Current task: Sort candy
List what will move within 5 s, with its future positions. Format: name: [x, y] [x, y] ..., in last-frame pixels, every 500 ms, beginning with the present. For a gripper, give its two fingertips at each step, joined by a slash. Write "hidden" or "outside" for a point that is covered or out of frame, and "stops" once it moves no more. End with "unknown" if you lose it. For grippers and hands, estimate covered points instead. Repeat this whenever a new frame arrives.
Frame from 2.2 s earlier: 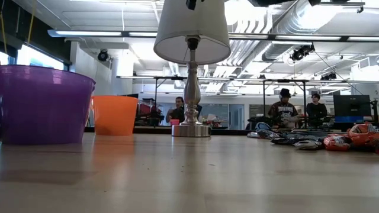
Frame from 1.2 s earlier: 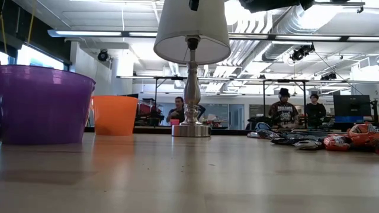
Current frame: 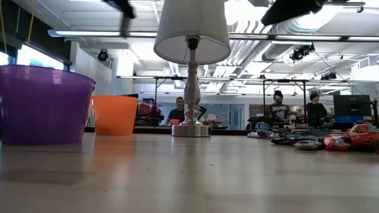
small dark and silver wrapped candy: [125, 25] [100, 44] [118, 78] hidden hidden hidden hidden hidden hidden hidden hidden
robot's left gripper: [131, 16]/[131, 16] [108, 36]/[108, 36] [124, 71]/[125, 71] [123, 78]/[127, 77] [156, 31]/[156, 20] [163, 36]/[165, 27] [164, 34]/[165, 25] [165, 36]/[166, 27] [167, 40]/[168, 33] [167, 44]/[168, 38] [166, 45]/[167, 40]
robot's right gripper: [263, 24]/[265, 26] [275, 46]/[278, 48] [278, 53]/[281, 55] [282, 56]/[285, 58] [322, 70]/[324, 73] [336, 82]/[336, 80] [322, 115]/[324, 113] [299, 118]/[303, 116] [297, 130]/[301, 128] [303, 146]/[307, 143] [305, 144]/[306, 144]

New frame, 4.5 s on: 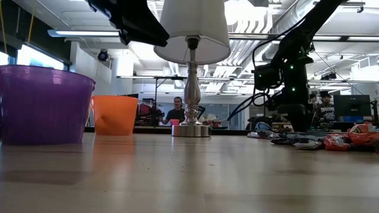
dark brown wrapped candy bar: [298, 134] [298, 134] [301, 120] [266, 51] [241, 16] [229, 6] [226, 7] [222, 8] [218, 6] [214, 4] [211, 3]
robot's left gripper: [166, 44]/[168, 39] [166, 45]/[167, 40] [167, 43]/[167, 38] [182, 15]/[183, 7] [208, 4]/outside [212, 13]/[216, 4] [214, 8]/outside [216, 2]/outside stops
robot's right gripper: [303, 146]/[307, 143] [305, 144]/[306, 144] [308, 128]/[308, 128] [268, 61]/[268, 61] [242, 27]/[242, 27] [222, 20]/[222, 20] [215, 21]/[215, 21] [218, 27]/[218, 27] [214, 23]/[214, 23] [210, 14]/[210, 14] [208, 11]/[208, 11]

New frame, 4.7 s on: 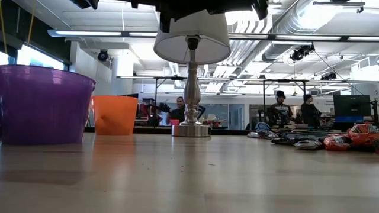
dark brown wrapped candy bar: [212, 3] [211, 4] [210, 4] [176, 4] [92, 1] [73, 46] [60, 56] hidden hidden hidden hidden
robot's left gripper: [214, 5]/outside [216, 0]/outside outside [200, 9]/[200, 9] outside [68, 53]/[68, 53] [52, 67]/[53, 66] [57, 68]/[60, 65] outside stops
robot's right gripper: [208, 10]/[208, 10] [208, 11]/[208, 11] [208, 12]/[211, 17] [227, 33]/[231, 44] [262, 70]/[266, 74] [249, 87]/[257, 88] [249, 88]/[257, 89] [273, 96]/[280, 96] [332, 98]/[336, 92] [360, 107]/[365, 104] [343, 93]/[350, 96]

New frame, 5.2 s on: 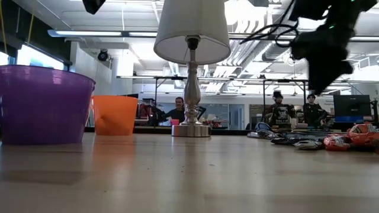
dark brown wrapped candy bar: [282, 135] [282, 135] [282, 135] [285, 133] [253, 90] [222, 24] [207, 5] [206, 2] [203, 1] [196, 0] [197, 1]
robot's left gripper: outside outside [127, 3]/outside [126, 6]/outside [131, 6]/outside outside outside outside outside outside outside
robot's right gripper: [308, 92]/[314, 96] [280, 122]/[287, 124] [281, 138]/[288, 139] [287, 139]/[289, 139] [260, 103]/[260, 103] [220, 14]/[220, 14] [198, 3]/[198, 3] outside outside outside outside

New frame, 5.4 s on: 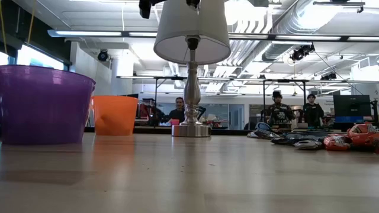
dark brown wrapped candy bar: [194, 2] [150, 38] [86, 64] [65, 65] hidden hidden hidden hidden hidden hidden hidden
robot's left gripper: outside [151, 31]/[151, 31] [94, 62]/[94, 62] [74, 64]/[74, 64] [59, 70]/[59, 70] [35, 74]/[36, 71] [73, 79]/[73, 76] [127, 46]/[127, 43] [135, 42]/[135, 39] [138, 47]/[138, 46] [139, 53]/[138, 52]
robot's right gripper: outside [214, 20]/[222, 24] [257, 59]/[264, 57] [279, 71]/[288, 64] [272, 65]/[281, 57] [266, 72]/[275, 65] [288, 76]/[293, 69] [302, 83]/[307, 78] [292, 113]/[298, 114] [266, 111]/[274, 111] [269, 135]/[277, 134]

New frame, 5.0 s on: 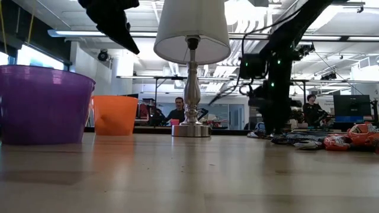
dark brown wrapped candy bar: [265, 134] [264, 134] [272, 118] [232, 58] [207, 22] [205, 20] [202, 13] [201, 12] [191, 32] [130, 43] [71, 49]
robot's left gripper: [139, 53]/[138, 52] [139, 54]/[138, 52] [149, 47]/[148, 44] [184, 32]/[184, 28] [198, 27]/[199, 22] [200, 14]/[201, 10] [201, 8]/[201, 3] [201, 11]/[201, 11] [195, 23]/[195, 23] [134, 47]/[134, 47] [64, 59]/[64, 59]
robot's right gripper: [269, 135]/[277, 134] [271, 144]/[276, 143] [271, 123]/[271, 123] [219, 44]/[219, 44] [211, 36]/[211, 36] [206, 36]/[206, 36] [200, 24]/[200, 24] [198, 19]/[200, 25] [198, 19]/[202, 29] [248, 45]/[252, 52] [279, 78]/[285, 81]

